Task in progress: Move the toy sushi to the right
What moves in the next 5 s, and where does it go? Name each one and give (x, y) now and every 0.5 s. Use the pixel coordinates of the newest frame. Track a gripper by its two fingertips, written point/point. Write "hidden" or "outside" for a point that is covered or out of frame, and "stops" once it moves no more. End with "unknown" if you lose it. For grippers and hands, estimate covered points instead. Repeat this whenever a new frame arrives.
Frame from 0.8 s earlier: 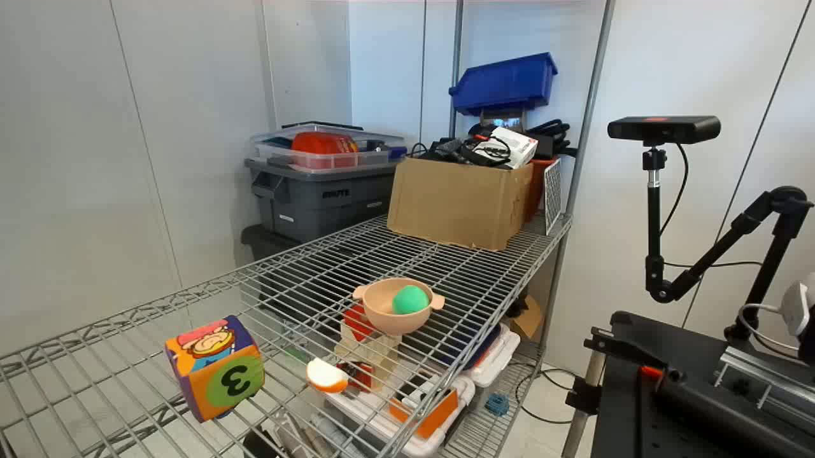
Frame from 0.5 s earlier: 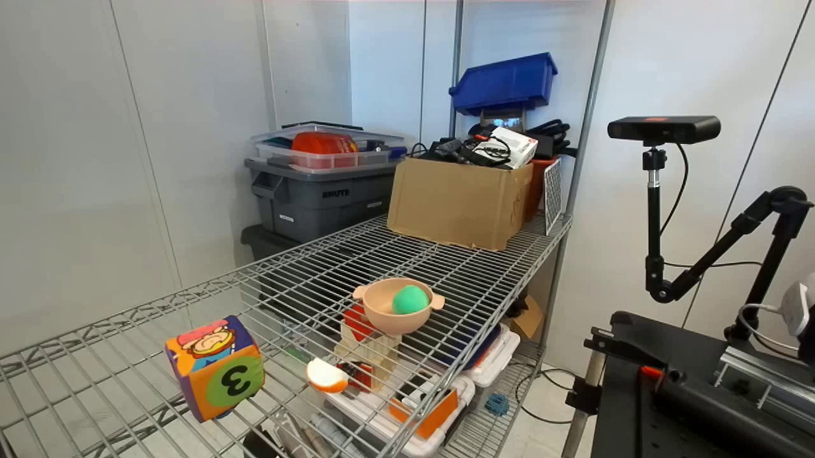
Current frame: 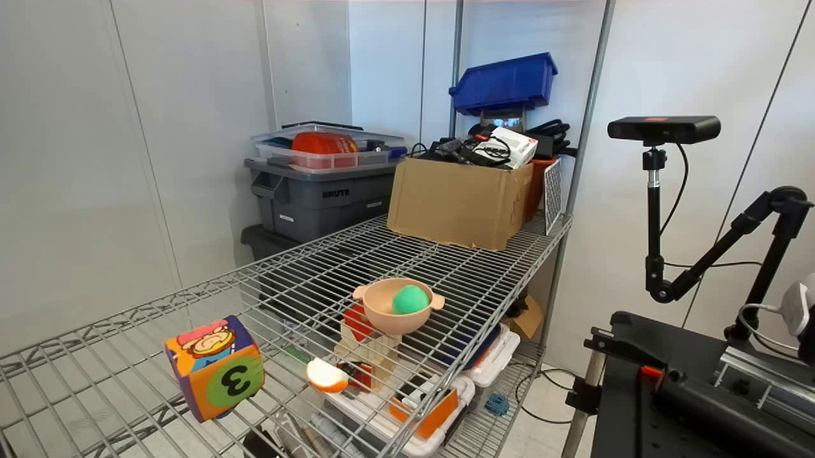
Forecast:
orange and white toy sushi: (327, 377) (327, 377) (327, 377) (327, 377) (327, 377) (327, 377) (327, 377) (324, 363) (320, 349) (319, 329) (344, 231)
gripper: outside outside (434, 171)/(341, 143) (373, 254)/(304, 239) (353, 316)/(292, 311) (365, 360)/(301, 365) (364, 362)/(300, 370) (360, 368)/(299, 377) (339, 371)/(309, 376) (334, 325)/(308, 328) (342, 186)/(320, 183)

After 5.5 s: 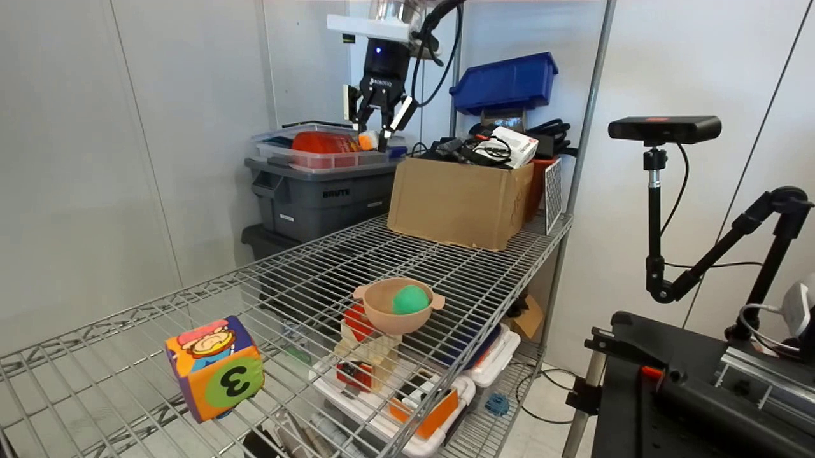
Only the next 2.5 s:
orange and white toy sushi: (368, 140) (389, 179) (409, 218) (413, 252) (408, 270) (405, 270)
gripper: (380, 153)/(363, 149) (395, 200)/(380, 196) (419, 228)/(406, 225) (438, 247)/(423, 246) (446, 247)/(416, 245) (428, 232)/(395, 229)

